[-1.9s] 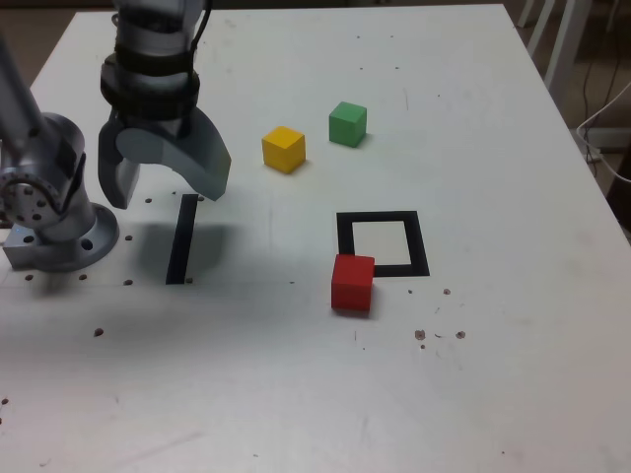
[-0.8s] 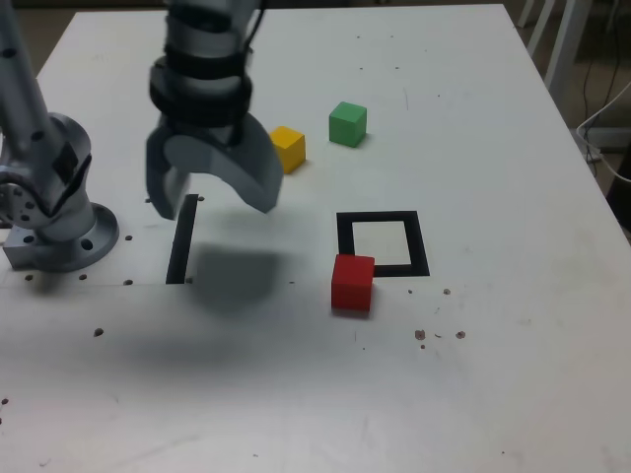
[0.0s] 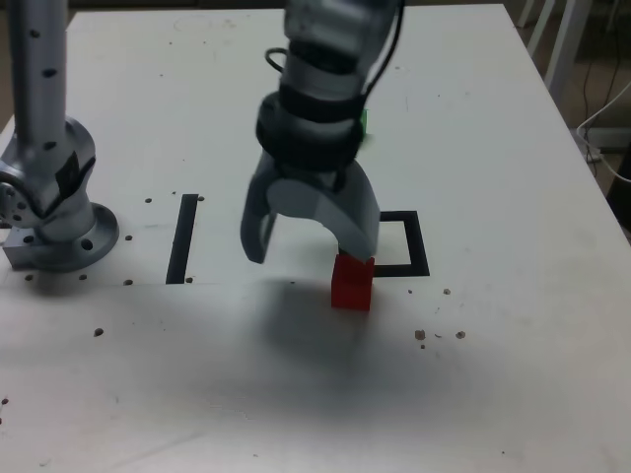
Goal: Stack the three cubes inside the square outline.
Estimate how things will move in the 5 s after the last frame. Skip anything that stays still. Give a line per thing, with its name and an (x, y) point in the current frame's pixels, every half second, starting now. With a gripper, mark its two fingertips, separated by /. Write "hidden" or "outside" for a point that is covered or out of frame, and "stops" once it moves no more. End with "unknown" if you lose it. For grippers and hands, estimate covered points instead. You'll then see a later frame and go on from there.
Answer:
red cube: (352, 283) (350, 283) (349, 283) (337, 284) (336, 283) (362, 260) (376, 241) (381, 241) (386, 240) (391, 239) (391, 239)
gripper: (358, 272)/(267, 246) (378, 312)/(293, 281) (328, 301)/(299, 290) (329, 302)/(304, 292) (333, 303)/(309, 293) (366, 281)/(341, 273) (379, 260)/(355, 253) (426, 268)/(360, 250) (443, 262)/(361, 242) (404, 204)/(321, 189) (315, 163)/(238, 149)

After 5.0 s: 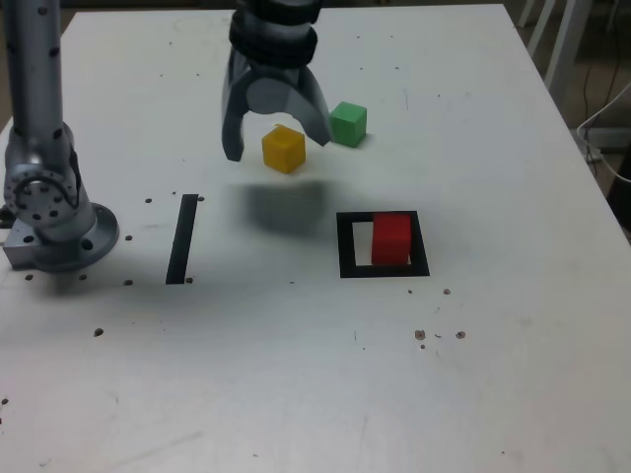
yellow cube: (284, 150) (284, 150) (284, 150) (284, 150) (286, 152) (305, 157) (324, 162) (346, 174) (372, 197) (384, 207) (395, 210)
gripper: (315, 163)/(238, 149) (313, 158)/(242, 133) (306, 163)/(240, 134) (286, 170)/(254, 156) (279, 168)/(260, 159) (287, 166)/(268, 158) (314, 155)/(293, 147) (361, 198)/(337, 192) (378, 217)/(354, 211) (391, 229)/(366, 223) (446, 237)/(373, 218)

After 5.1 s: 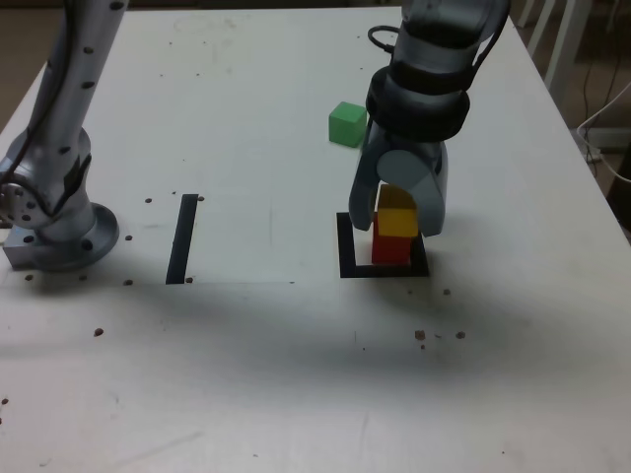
green cube: (348, 124) (348, 124) (348, 124) (348, 124) (348, 124) (348, 124) (348, 124) (350, 127) (349, 128) (358, 117) (368, 117)
gripper: (456, 237)/(371, 215) (448, 240)/(363, 217) (436, 155)/(348, 141) (380, 127)/(303, 107) (379, 127)/(309, 101) (375, 136)/(310, 108) (376, 157)/(326, 134) (350, 152)/(332, 144) (350, 153)/(333, 145) (357, 146)/(339, 139) (374, 142)/(354, 135)

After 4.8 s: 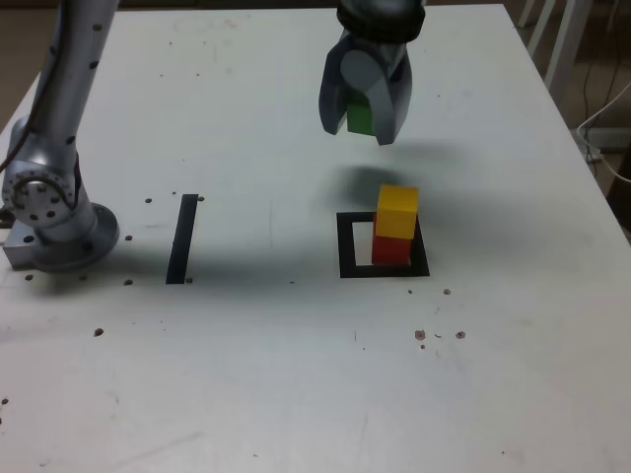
green cube: (365, 111) (372, 125) (378, 139) (383, 156) (387, 170) (392, 180) stops
gripper: (367, 140)/(348, 133) (379, 155)/(356, 150) (383, 168)/(359, 162) (389, 188)/(364, 182) (392, 203)/(367, 197) (446, 221)/(371, 200) (459, 220)/(367, 194) (431, 176)/(338, 154) (334, 153)/(246, 129) (261, 173)/(174, 151) (235, 208)/(149, 188)

